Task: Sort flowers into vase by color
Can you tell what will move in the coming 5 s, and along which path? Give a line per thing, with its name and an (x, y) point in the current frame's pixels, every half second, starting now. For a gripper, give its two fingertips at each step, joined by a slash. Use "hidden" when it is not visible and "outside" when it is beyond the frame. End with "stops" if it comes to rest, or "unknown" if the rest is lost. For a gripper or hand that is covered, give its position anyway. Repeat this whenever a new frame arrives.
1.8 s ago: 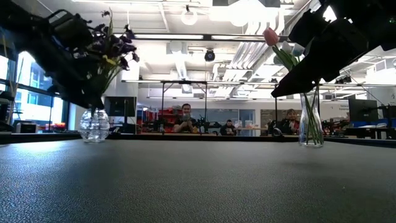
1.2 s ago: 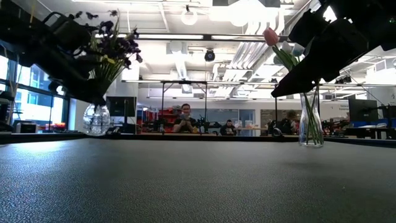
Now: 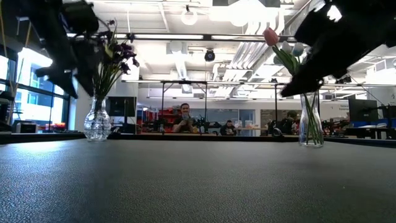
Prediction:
left gripper: (92, 96)/(77, 98) (123, 24)/(104, 41) (117, 27)/(111, 42) (111, 32)/(113, 44) (106, 38)/(109, 49) (100, 44)/(105, 54) (99, 45)/(104, 55) (92, 38)/(100, 49) (90, 36)/(99, 47) (86, 33)/(97, 45) (81, 29)/(93, 41)
right gripper: (280, 94)/(283, 96) outside outside outside outside (348, 7)/(351, 11) (336, 19)/(339, 21) (337, 22)/(339, 24) (327, 34)/(330, 37) (319, 43)/(322, 45) (313, 50)/(315, 52)

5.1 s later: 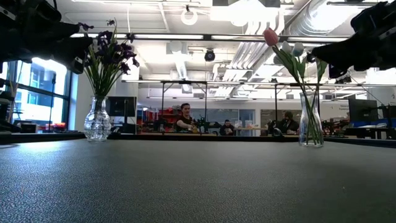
left gripper: (80, 28)/(93, 41) (81, 29)/(94, 41) (83, 29)/(95, 41) (84, 30)/(96, 41) (84, 30)/(96, 41) (84, 33)/(96, 43) (85, 35)/(97, 45) (91, 40)/(100, 50) stops
right gripper: (311, 51)/(314, 53) (309, 54)/(311, 56) (306, 57)/(309, 59) (303, 67)/(306, 68) (314, 46)/(318, 48) (315, 44)/(320, 46) (315, 48)/(319, 50) stops

